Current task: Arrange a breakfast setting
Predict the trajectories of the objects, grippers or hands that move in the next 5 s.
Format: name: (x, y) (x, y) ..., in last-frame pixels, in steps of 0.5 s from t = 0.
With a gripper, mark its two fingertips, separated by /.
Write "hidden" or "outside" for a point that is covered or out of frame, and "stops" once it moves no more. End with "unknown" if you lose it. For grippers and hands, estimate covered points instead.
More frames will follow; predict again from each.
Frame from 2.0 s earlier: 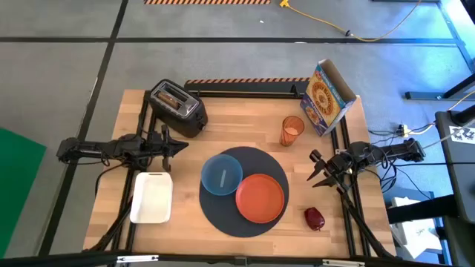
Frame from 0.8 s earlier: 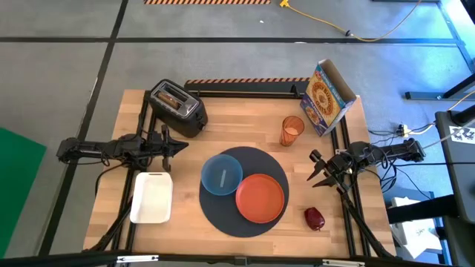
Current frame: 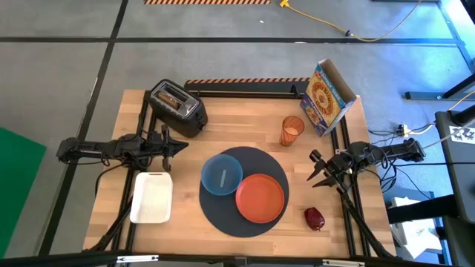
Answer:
robot's left gripper: (189, 144)/(189, 145) (189, 144)/(189, 145) (189, 144)/(189, 145) (188, 143)/(188, 144) (187, 136)/(188, 141) (186, 130)/(189, 137) (181, 119)/(185, 127) (180, 119)/(184, 127) (186, 122)/(189, 130) stops
robot's right gripper: (312, 187)/(308, 181) (307, 179)/(303, 173) (302, 162)/(300, 156) (301, 141)/(303, 136) (310, 117)/(323, 105) (329, 89)/(351, 78) (344, 85)/(365, 75) (341, 107)/(358, 98) (337, 115)/(353, 108) stops

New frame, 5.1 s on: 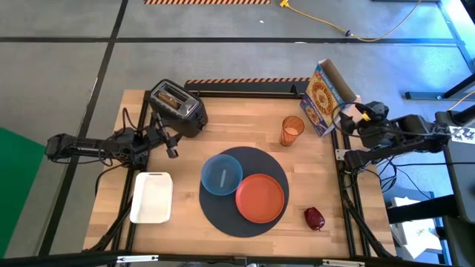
open cereal box: (328, 98) (328, 98) (328, 98) (327, 98) (326, 97) (326, 92) (310, 85) (289, 100) (277, 106) (274, 105) (270, 108)
robot's left gripper: (185, 121)/(189, 129) (185, 121)/(189, 129) (185, 120)/(189, 129) (184, 120)/(188, 128) (184, 120)/(188, 128) (184, 120)/(188, 129) (200, 120)/(204, 132) (220, 105)/(227, 124) (237, 108)/(241, 128) (239, 105)/(243, 125) (246, 110)/(249, 129)
robot's right gripper: (338, 112)/(353, 106) (340, 110)/(359, 105) (337, 109)/(356, 104) (333, 106)/(352, 101) (330, 104)/(346, 100) (332, 97)/(338, 94) (323, 93)/(327, 87) (307, 100)/(308, 93) (292, 103)/(293, 95) (293, 102)/(293, 94) (287, 105)/(286, 96)

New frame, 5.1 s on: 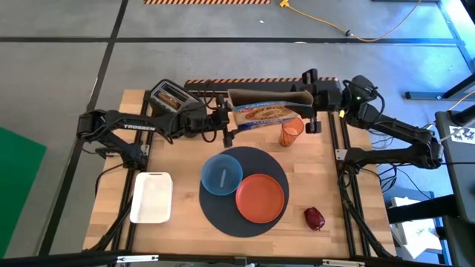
open cereal box: (269, 109) (272, 111) (244, 123) (217, 135) (196, 145) (202, 151) (202, 144) (204, 130) (197, 125) (190, 119) (185, 122)
robot's left gripper: (245, 110)/(249, 127) (245, 114)/(246, 122) (214, 122)/(214, 130) (180, 139)/(178, 146) (164, 138)/(162, 146) (172, 134)/(169, 141) (171, 124)/(169, 131) (174, 111)/(172, 119) (163, 110)/(162, 118) (159, 106)/(158, 112) (163, 106)/(160, 111)
robot's right gripper: (287, 105)/(286, 96) (286, 114)/(284, 99) (310, 108)/(311, 86) (301, 105)/(305, 88) (295, 101)/(301, 87) (294, 103)/(300, 89) (294, 102)/(300, 88) (294, 102)/(300, 89) stops

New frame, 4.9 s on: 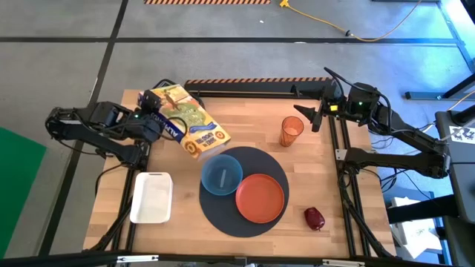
open cereal box: (185, 122) (187, 129) (190, 137) (190, 140) (191, 141) (191, 139) stops
robot's left gripper: (162, 105)/(160, 110) (168, 112)/(164, 117) (174, 123)/(170, 126) (176, 124)/(172, 126) stops

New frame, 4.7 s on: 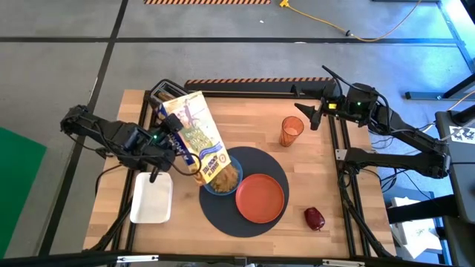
open cereal box: (194, 138) (191, 138) (189, 135) (187, 129) (185, 118) (183, 107) (190, 107) (207, 112) (224, 116) (226, 120) (232, 121)
robot's left gripper: (179, 121)/(176, 123) (175, 121)/(172, 123) (168, 117)/(165, 121) (160, 113)/(159, 118) (150, 100)/(152, 106) (158, 103)/(160, 110) (187, 126)/(189, 132) (204, 129)/(205, 134) (216, 131)/(216, 137) (218, 133)/(218, 139) (220, 131)/(220, 138)
robot's right gripper: (295, 103)/(301, 91) (295, 103)/(301, 91) (295, 103)/(301, 91) (294, 103)/(300, 91) (288, 103)/(293, 90) (274, 118)/(274, 103) (264, 128)/(263, 111) (261, 128)/(259, 109) (258, 121)/(258, 104) (254, 127)/(253, 109) (250, 124)/(249, 115)

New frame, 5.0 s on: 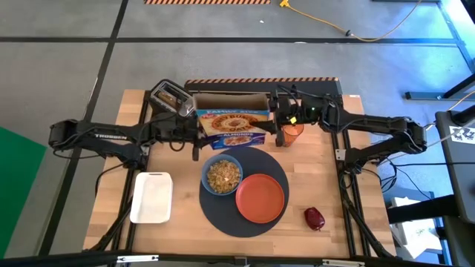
open cereal box: (232, 121) (278, 85) (310, 72) (315, 89) (316, 95) (319, 96) (320, 97) (320, 97) (316, 98) (312, 99) (308, 107)
robot's left gripper: (220, 131)/(220, 138) (212, 118)/(214, 131) (208, 120)/(211, 133) (208, 119)/(211, 132) (208, 119)/(211, 132) (208, 120)/(211, 133) (208, 120)/(211, 133) (208, 120)/(211, 133) (209, 122)/(211, 136) (210, 124)/(212, 137) (216, 128)/(219, 141)
robot's right gripper: (250, 124)/(249, 115) (277, 100)/(278, 95) (320, 86)/(324, 83) (319, 101)/(323, 99) (319, 106)/(323, 104) (318, 103)/(330, 100) (325, 93)/(338, 89) (333, 84)/(348, 79) (336, 80)/(349, 71) (314, 81)/(325, 69) (306, 92)/(316, 81)

